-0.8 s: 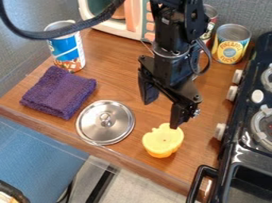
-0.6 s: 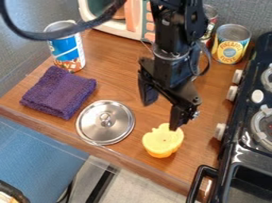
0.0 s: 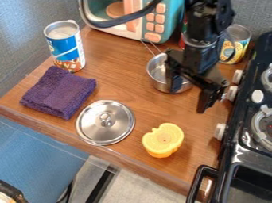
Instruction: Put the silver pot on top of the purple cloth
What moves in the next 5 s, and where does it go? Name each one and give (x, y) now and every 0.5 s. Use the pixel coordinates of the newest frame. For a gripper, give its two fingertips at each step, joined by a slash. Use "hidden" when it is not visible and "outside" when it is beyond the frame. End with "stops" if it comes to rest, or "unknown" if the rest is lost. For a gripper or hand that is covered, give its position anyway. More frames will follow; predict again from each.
silver pot: (172, 72) (172, 72) (172, 72) (170, 72) (164, 73) (148, 68) (131, 62) (111, 60) (75, 67) (40, 75) (39, 75)
black robot gripper: (173, 92)/(201, 112) (187, 78)/(214, 93) (174, 75)/(201, 88) (180, 83)/(191, 89) (181, 85)/(186, 89) (165, 76)/(170, 80) (149, 68)/(154, 71) (129, 63)/(134, 65) (92, 69)/(97, 72) (55, 76)/(60, 79) (53, 76)/(58, 79)

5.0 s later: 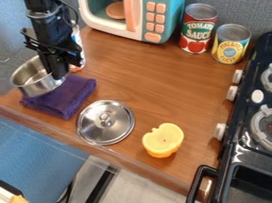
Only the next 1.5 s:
silver pot: (39, 75) (51, 77) (55, 83) (56, 86)
black robot gripper: (53, 76)/(58, 79) (65, 79)/(70, 83) (67, 88)/(76, 93) (60, 85)/(84, 97)

